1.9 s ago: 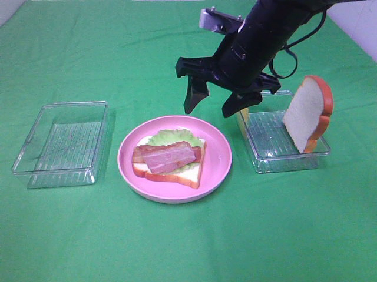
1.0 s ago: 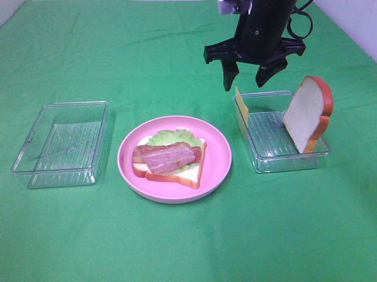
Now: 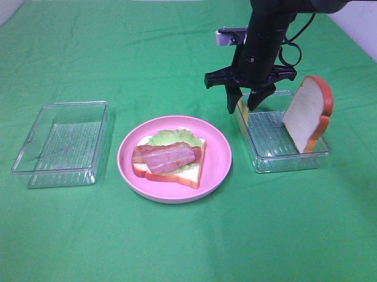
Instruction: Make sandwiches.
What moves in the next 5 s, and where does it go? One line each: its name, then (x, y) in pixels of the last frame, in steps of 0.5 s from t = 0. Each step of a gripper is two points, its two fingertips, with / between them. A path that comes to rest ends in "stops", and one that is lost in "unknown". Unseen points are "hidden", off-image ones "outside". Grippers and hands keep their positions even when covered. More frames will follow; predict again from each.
yellow cheese slice: (242, 112) (243, 101) (235, 88) (177, 99) (147, 129) (159, 144) (157, 150) (156, 153) stops
black robot gripper: (231, 113)/(252, 110) (238, 101)/(249, 100) (234, 85)/(237, 86) (178, 87)/(182, 91) (149, 118)/(152, 122) (171, 133)/(175, 137) (170, 121)/(189, 128) (191, 108)/(222, 115) (239, 93)/(276, 98) (286, 79)/(330, 81) (305, 78)/(343, 77)

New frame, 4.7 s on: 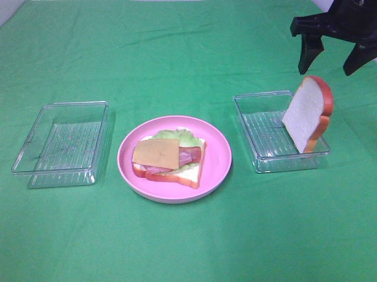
white bread slice: (308, 113) (308, 107) (308, 101) (267, 94) (198, 87) (162, 119) (157, 133) (159, 141) (161, 146) stops
black robot gripper: (302, 74)/(348, 75) (307, 80)/(341, 79) (312, 85)/(334, 82) (278, 83)/(293, 85) (218, 75)/(229, 88) (178, 109)/(189, 120) (186, 124)/(206, 133) (206, 134)/(236, 140) (218, 140)/(254, 145) outside outside

